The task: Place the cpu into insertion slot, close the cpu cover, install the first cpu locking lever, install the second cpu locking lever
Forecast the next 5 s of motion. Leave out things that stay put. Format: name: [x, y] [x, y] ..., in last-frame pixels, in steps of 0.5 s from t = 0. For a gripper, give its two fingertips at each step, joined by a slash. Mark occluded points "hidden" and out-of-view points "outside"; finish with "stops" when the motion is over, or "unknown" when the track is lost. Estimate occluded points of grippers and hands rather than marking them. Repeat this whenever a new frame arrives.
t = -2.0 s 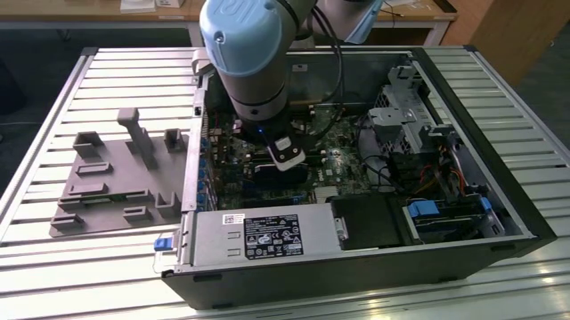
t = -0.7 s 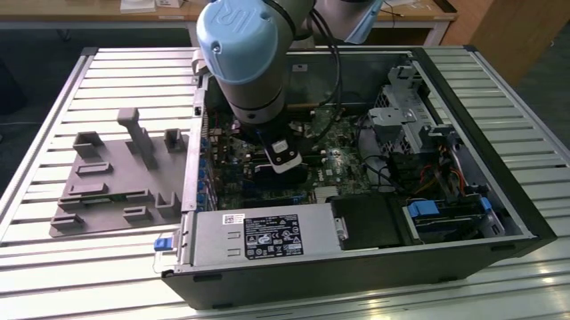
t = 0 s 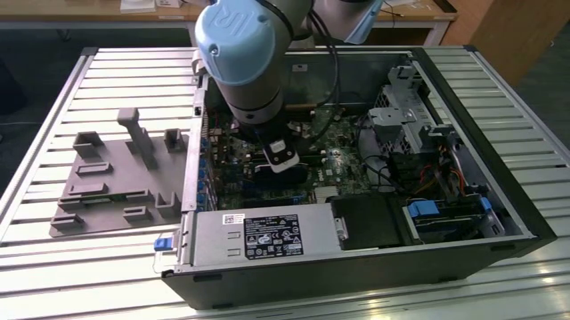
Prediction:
gripper: [272, 150]/[272, 150] [272, 149]/[272, 149] [272, 149]/[272, 149] [272, 147]/[272, 147] [272, 144]/[272, 144] [272, 140]/[272, 140] [273, 135]/[273, 135] [273, 133]/[273, 133] [274, 135]/[274, 135] [279, 136]/[279, 136] [285, 137]/[285, 137]

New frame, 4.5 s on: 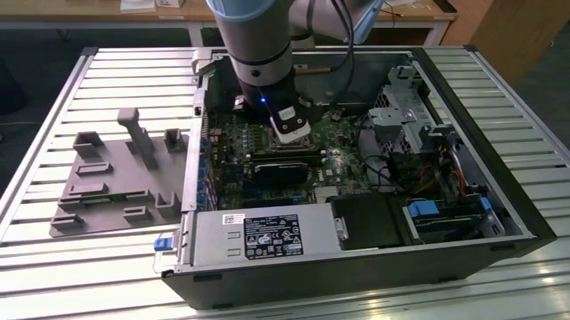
gripper: [279, 136]/[279, 136] [285, 137]/[285, 137] [287, 138]/[287, 138] [286, 140]/[286, 140] [283, 143]/[282, 143] [280, 145]/[280, 145] [278, 146]/[278, 146] [276, 147]/[276, 147] stops

